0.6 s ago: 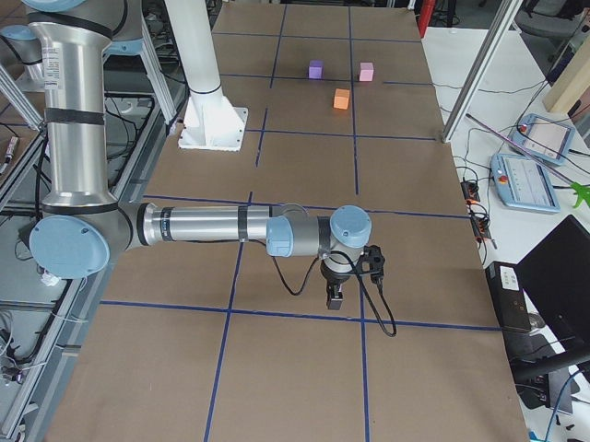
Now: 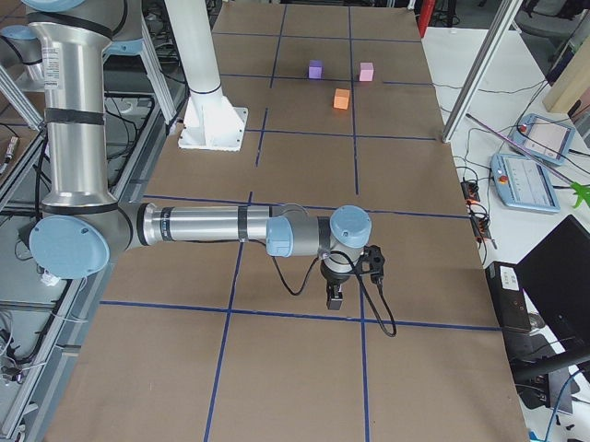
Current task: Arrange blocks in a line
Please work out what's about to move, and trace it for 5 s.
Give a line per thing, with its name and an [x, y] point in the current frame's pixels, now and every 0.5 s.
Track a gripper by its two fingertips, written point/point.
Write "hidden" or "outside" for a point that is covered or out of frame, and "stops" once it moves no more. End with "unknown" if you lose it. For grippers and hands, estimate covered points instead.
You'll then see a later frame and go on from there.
orange block: [342, 99] [342, 99] [342, 99] [342, 99] [342, 99] [342, 99] [343, 97] [346, 87] [350, 76] [352, 66] [344, 58]
robot's left gripper: outside [349, 9]/[345, 17] [346, 51]/[345, 59] [334, 78]/[333, 87] [338, 82]/[336, 93] [338, 88]/[336, 99] [337, 94]/[334, 106] [336, 97]/[333, 107] [345, 86]/[343, 93] [351, 63]/[349, 69] [344, 52]/[342, 57]

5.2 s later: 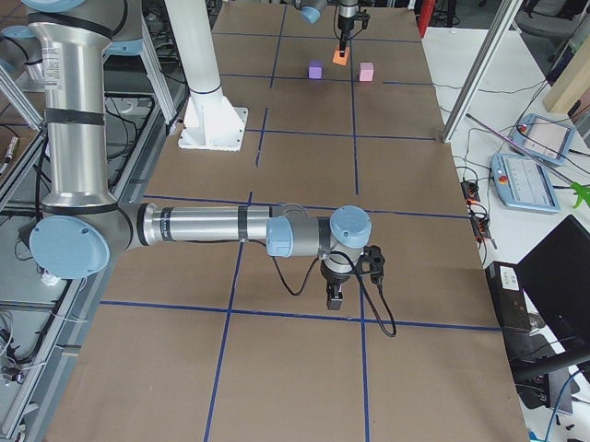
orange block: [341, 55] [339, 63] [340, 67] stops
robot's left gripper: [338, 54]/[337, 59] [336, 61]/[335, 66] [338, 65]/[337, 70] [337, 68]/[337, 72] [337, 69]/[337, 73] [337, 67]/[337, 74] [338, 64]/[337, 72] [346, 46]/[345, 53] [354, 13]/[351, 20] outside outside

